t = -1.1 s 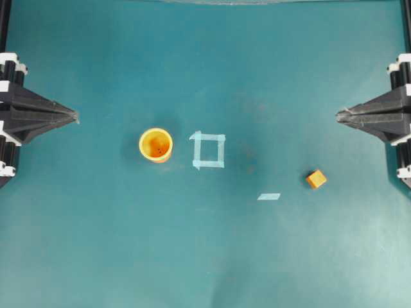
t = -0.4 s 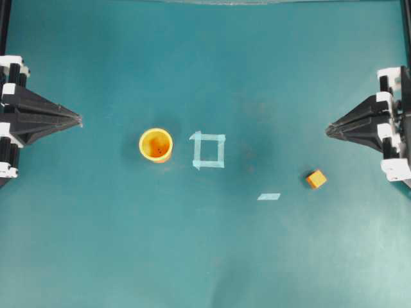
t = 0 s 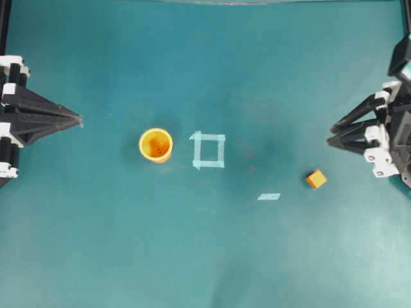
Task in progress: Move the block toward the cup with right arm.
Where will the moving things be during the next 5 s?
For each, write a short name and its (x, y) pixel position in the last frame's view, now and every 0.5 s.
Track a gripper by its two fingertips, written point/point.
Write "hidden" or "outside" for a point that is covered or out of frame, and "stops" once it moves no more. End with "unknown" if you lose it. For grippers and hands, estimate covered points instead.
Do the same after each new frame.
orange block: (316, 179) (316, 179) hidden hidden hidden hidden (213, 145) (160, 116) (146, 114) (145, 116) (145, 117)
robot's right gripper: (327, 152)/(335, 125) (309, 162)/(332, 138) (299, 189)/(328, 161) (302, 198)/(332, 172) (305, 195)/(332, 172) (282, 192)/(301, 173) (200, 159)/(218, 136) (146, 129)/(164, 104) (135, 129)/(154, 103) (134, 131)/(153, 105) (135, 133)/(153, 107)

